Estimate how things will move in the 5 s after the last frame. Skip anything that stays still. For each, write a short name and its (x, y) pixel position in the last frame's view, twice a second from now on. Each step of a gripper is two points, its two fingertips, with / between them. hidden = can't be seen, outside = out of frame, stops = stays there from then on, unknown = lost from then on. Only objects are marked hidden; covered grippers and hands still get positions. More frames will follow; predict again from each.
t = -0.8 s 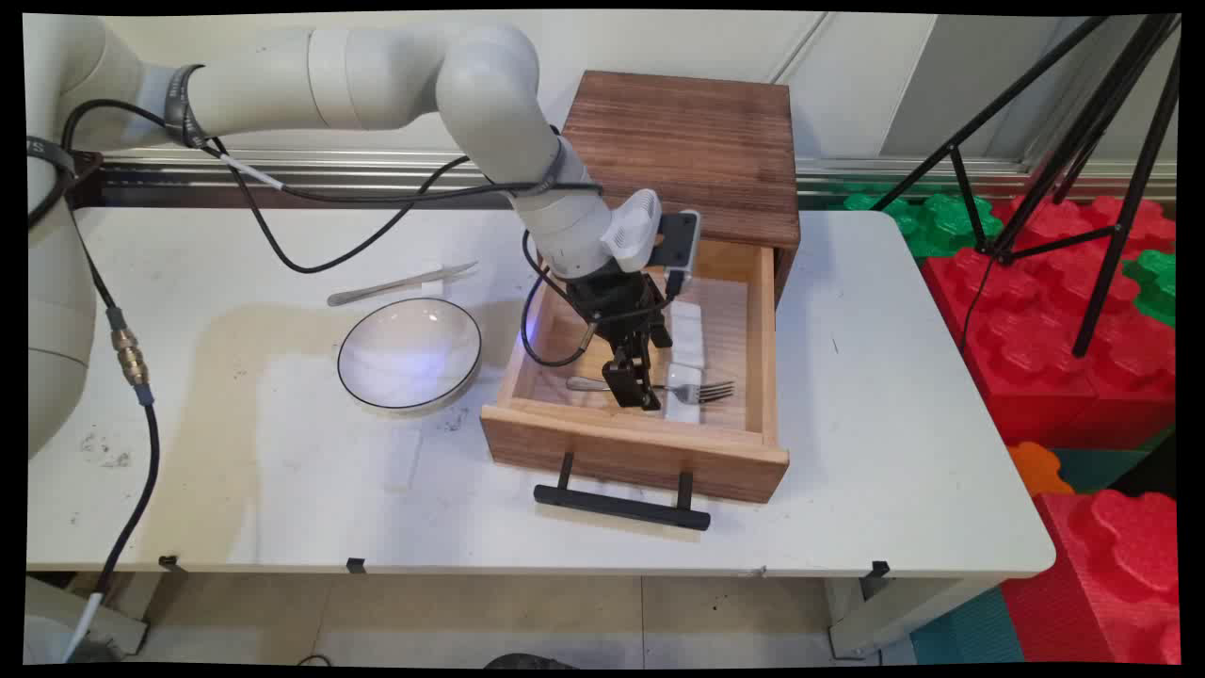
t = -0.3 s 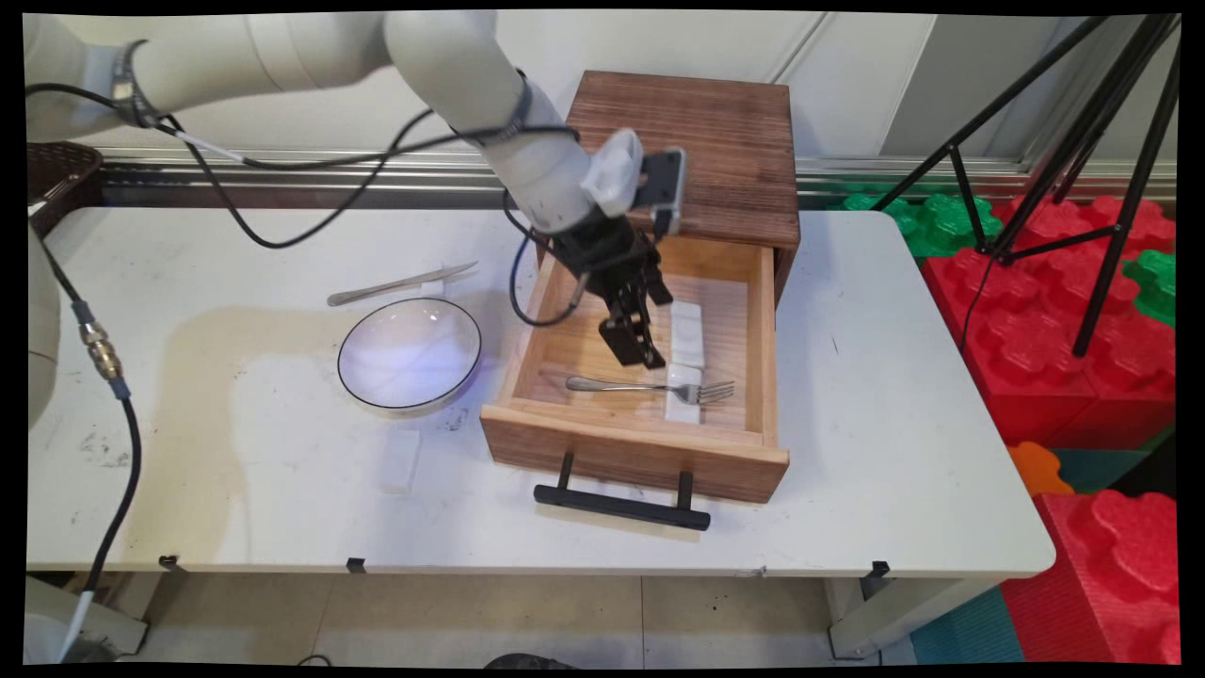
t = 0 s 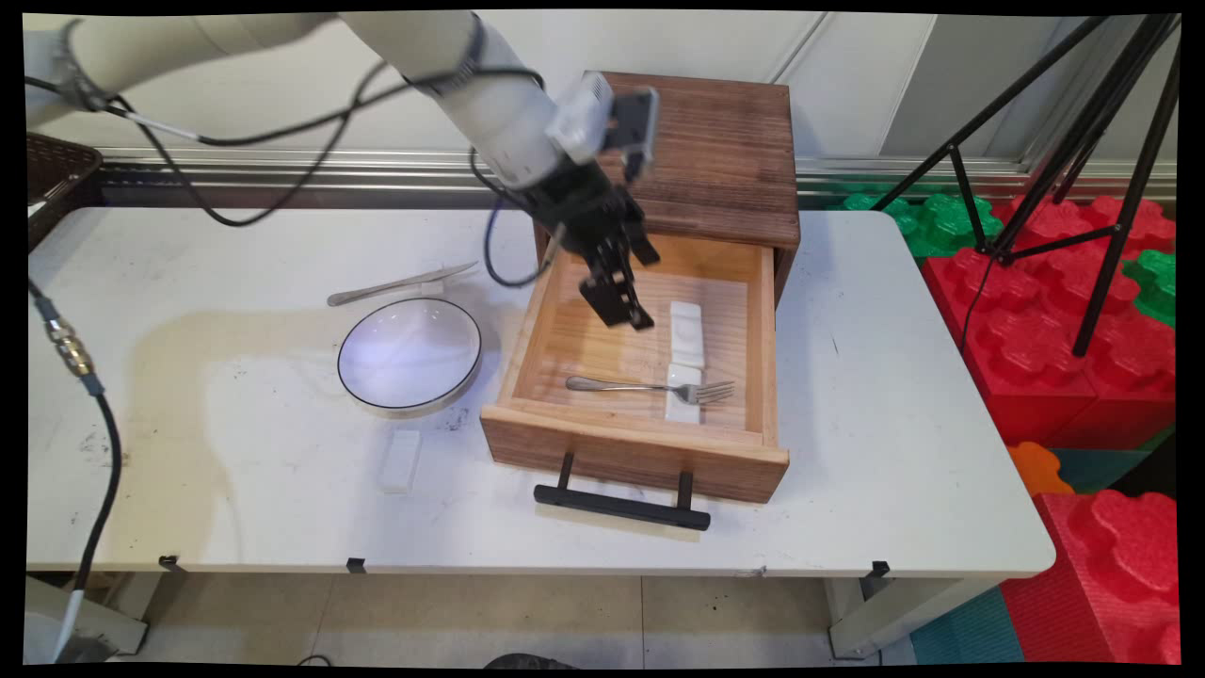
silver table knife: (401, 283) (401, 283) (401, 283) (401, 283) (401, 283) (401, 283) (401, 283) (401, 283) (401, 283) (403, 267) (406, 234)
black robot gripper: (648, 326)/(655, 260) (605, 251)/(607, 185) (505, 228)/(506, 163) (440, 223)/(436, 162) (404, 234)/(395, 178) (401, 259)/(391, 207) (399, 273)/(390, 223) (403, 288)/(395, 239) (408, 291)/(403, 262) (411, 275)/(408, 262) (413, 243)/(410, 231)

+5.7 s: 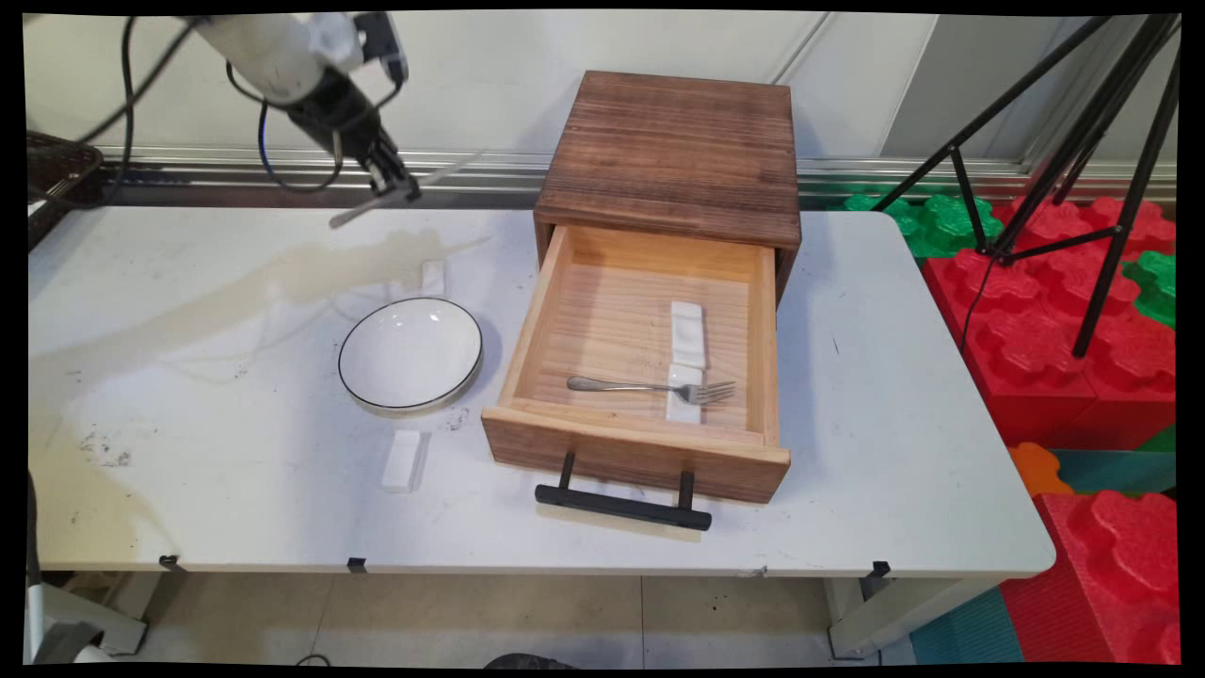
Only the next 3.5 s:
silver table knife: (410, 186) (472, 140) (548, 141) (626, 180) (656, 239) (661, 280) (660, 306) (658, 327)
black robot gripper: (416, 196)/(412, 185) (479, 151)/(476, 138) (550, 154)/(550, 141) (627, 194)/(628, 179) (656, 251)/(658, 236) (661, 292)/(663, 278) (661, 317)/(663, 303) (662, 335)/(664, 322)

